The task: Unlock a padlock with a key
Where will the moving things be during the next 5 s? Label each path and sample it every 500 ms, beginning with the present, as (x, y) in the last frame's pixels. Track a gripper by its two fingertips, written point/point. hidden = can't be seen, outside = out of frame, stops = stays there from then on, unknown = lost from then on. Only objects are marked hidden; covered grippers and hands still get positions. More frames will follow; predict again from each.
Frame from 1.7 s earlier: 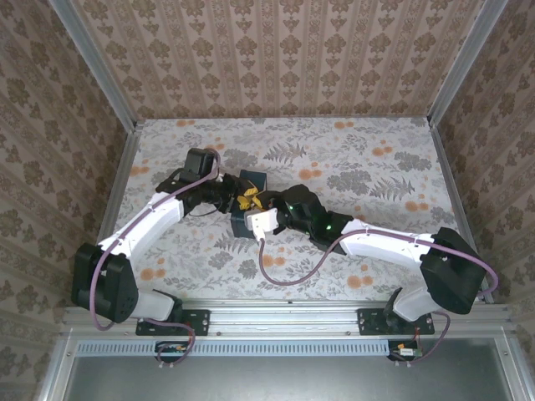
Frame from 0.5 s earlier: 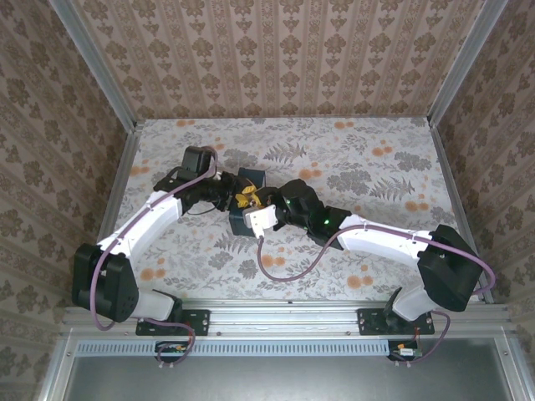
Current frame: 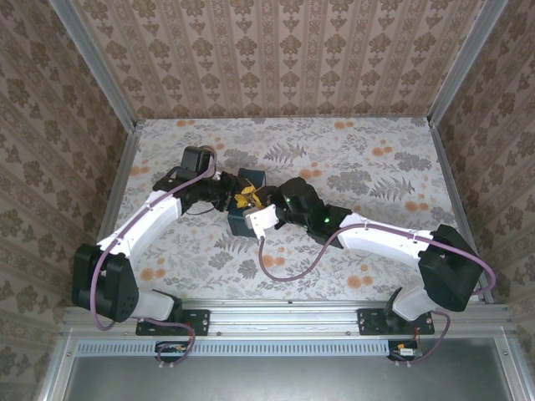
dark teal box: (247, 202) (247, 202) (247, 201) (247, 201) (249, 195) (259, 196) (272, 199) (287, 202) (303, 202) (308, 195) (308, 195)
small metal padlock: (249, 199) (249, 199) (248, 199) (248, 199) (249, 190) (263, 187) (280, 187) (297, 188) (313, 189) (320, 184) (320, 186)
robot's left gripper: (252, 196)/(255, 190) (252, 196)/(254, 189) (252, 196)/(255, 189) (252, 196)/(255, 189) (253, 188)/(255, 181) (257, 187)/(259, 181) (265, 192)/(265, 192) (249, 183)/(249, 183) (266, 181)/(266, 181) (275, 179)/(279, 177) (278, 175)/(285, 173)
robot's right gripper: (256, 200)/(254, 194) (254, 201)/(252, 194) (250, 200)/(248, 195) (250, 197)/(249, 196) (250, 189)/(250, 189) (263, 186)/(263, 186) (289, 185)/(289, 185) (303, 181)/(303, 181) (315, 177)/(315, 177) (329, 179)/(332, 179) (332, 188)/(342, 190)

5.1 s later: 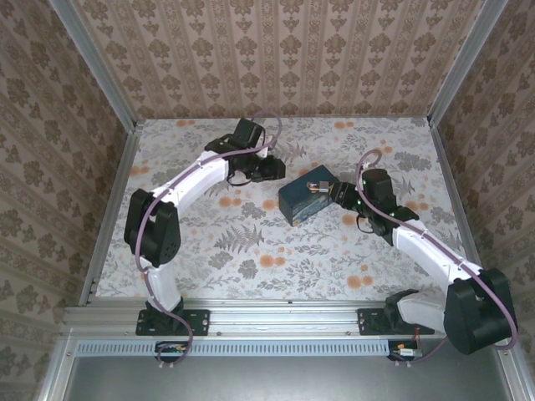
dark teal box: (308, 195) (308, 195) (308, 195) (302, 196) (297, 199) (293, 199) (287, 202) (280, 208) (273, 213) (273, 210) (273, 207)
small metal padlock: (320, 186) (320, 186) (320, 186) (314, 187) (307, 189) (302, 189) (296, 193) (289, 202) (283, 211) (282, 205) (282, 200)
small key: (331, 187) hidden hidden hidden hidden (303, 180) hidden hidden hidden hidden hidden
robot's left gripper: (278, 175)/(286, 174) (283, 174)/(291, 173) (285, 181)/(293, 180) (286, 183)/(294, 183) (284, 184)/(291, 183) (282, 183)/(288, 183) (281, 183)/(287, 183) (281, 186)/(287, 185) (274, 185)/(281, 183) (260, 175)/(269, 174) (274, 184)/(282, 184)
robot's right gripper: (334, 187)/(344, 190) (327, 179)/(334, 185) (322, 181)/(328, 188) (317, 179)/(322, 184) (306, 186)/(311, 188) (301, 183)/(305, 184) (298, 184)/(301, 184) (286, 203)/(289, 200) (286, 208)/(288, 205) (288, 193)/(290, 191) (287, 194)/(289, 192)

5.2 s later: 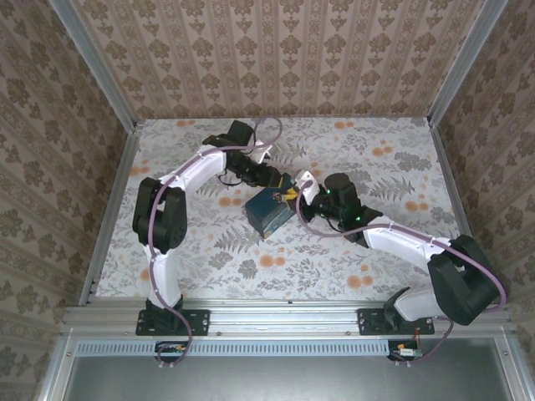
dark teal box: (273, 206) (267, 215) (262, 212) (262, 211) (262, 213) (262, 213) (266, 206) (269, 205) (271, 205) (275, 206) (278, 207)
small metal padlock: (282, 197) (274, 206) (268, 206) (268, 206) (268, 209) (268, 208) hidden (273, 200) hidden (280, 195) (280, 196)
robot's left gripper: (275, 185)/(283, 185) (277, 182)/(285, 182) (279, 182)/(286, 182) (249, 160)/(261, 158) (224, 210)/(238, 206) (237, 200)/(248, 196) (244, 187)/(254, 185) (247, 186)/(256, 185) (251, 185)/(260, 184) (256, 186)/(264, 186) (258, 188)/(266, 187)
robot's right gripper: (285, 196)/(286, 194) (275, 209)/(276, 207) (271, 213)/(271, 211) (273, 216)/(273, 215) (273, 217)/(273, 216) (272, 215)/(272, 214) (271, 206)/(271, 205) (273, 207)/(273, 206) (272, 201)/(272, 200) (272, 183)/(272, 183) (291, 190)/(291, 190)

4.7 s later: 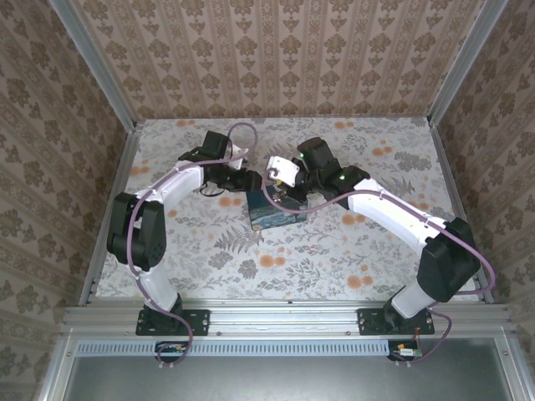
dark teal box: (277, 206) (278, 207) (280, 209) (281, 209) (282, 209) (283, 209) (283, 209) (281, 213) (278, 217) stops
small metal padlock: (280, 195) (280, 197) (279, 198) (280, 198) (281, 198) (282, 198) (282, 198) (279, 204) stops
small key: (278, 200) (280, 202) (281, 204) (282, 205) (283, 205) (283, 205) (283, 205) (279, 211) (274, 215) stops
robot's left gripper: (256, 186)/(264, 186) (259, 189)/(267, 188) (259, 189)/(267, 188) (246, 180)/(257, 178) (244, 201)/(255, 198) (245, 200)/(256, 197) (245, 199)/(256, 197) (245, 198)/(256, 196) (250, 189)/(260, 187) (254, 187)/(263, 185) (254, 187)/(263, 185)
robot's right gripper: (278, 180)/(278, 180) (294, 198)/(294, 198) (291, 183)/(294, 177) (286, 182)/(288, 177) (290, 174)/(292, 171) (285, 179)/(287, 177) (289, 178)/(291, 176) (287, 188)/(288, 186) (293, 190)/(296, 179) (289, 203)/(291, 190) (286, 205)/(287, 193)

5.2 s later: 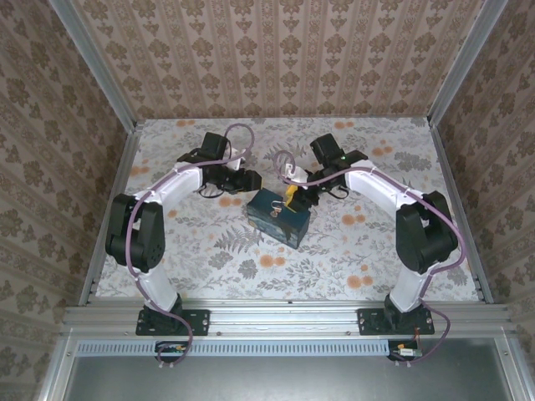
dark teal box: (278, 218) (274, 221) (267, 220) (262, 219) (263, 220) (263, 220) (264, 220) (266, 220) (252, 218) (242, 217) (244, 215)
small metal padlock: (278, 207) (273, 211) (264, 206) (259, 205) (262, 203) hidden hidden hidden hidden hidden hidden
small key: (273, 214) (268, 217) (259, 213) (255, 212) hidden hidden hidden hidden hidden (341, 226) (341, 226)
robot's left gripper: (254, 187)/(263, 185) (252, 190)/(262, 187) (250, 189)/(260, 186) (249, 188)/(259, 184) (242, 185)/(251, 180) (226, 182)/(238, 176) (229, 212)/(242, 207) (243, 214)/(255, 207) (238, 207)/(250, 199) (228, 205)/(241, 196) (236, 199)/(249, 191)
robot's right gripper: (285, 205)/(285, 195) (280, 207)/(282, 201) (273, 203)/(275, 197) (264, 202)/(267, 195) (263, 196)/(266, 189) (324, 181)/(331, 178) (336, 211)/(346, 210) (294, 209)/(299, 208) (262, 221)/(266, 220) (272, 211)/(278, 210) (265, 208)/(265, 208)

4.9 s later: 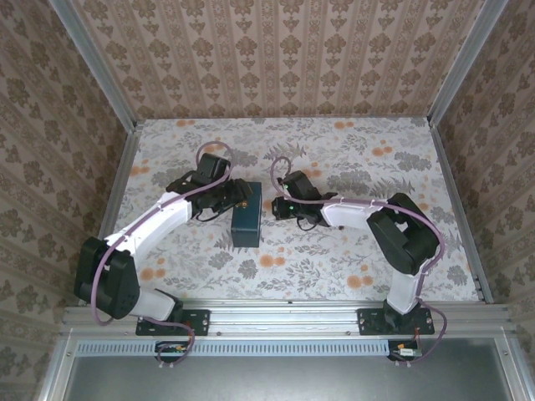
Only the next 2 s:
dark teal box: (247, 215) (234, 214) (216, 217) (201, 218) (198, 212)
robot's left gripper: (235, 200)/(248, 191) (224, 199)/(237, 189) (226, 200)/(238, 190) (182, 186)/(210, 179) (155, 193)/(183, 189)
robot's right gripper: (273, 207)/(275, 206) (246, 210)/(246, 210) (248, 220)/(249, 220) (317, 181)/(345, 178) (358, 192)/(387, 192)

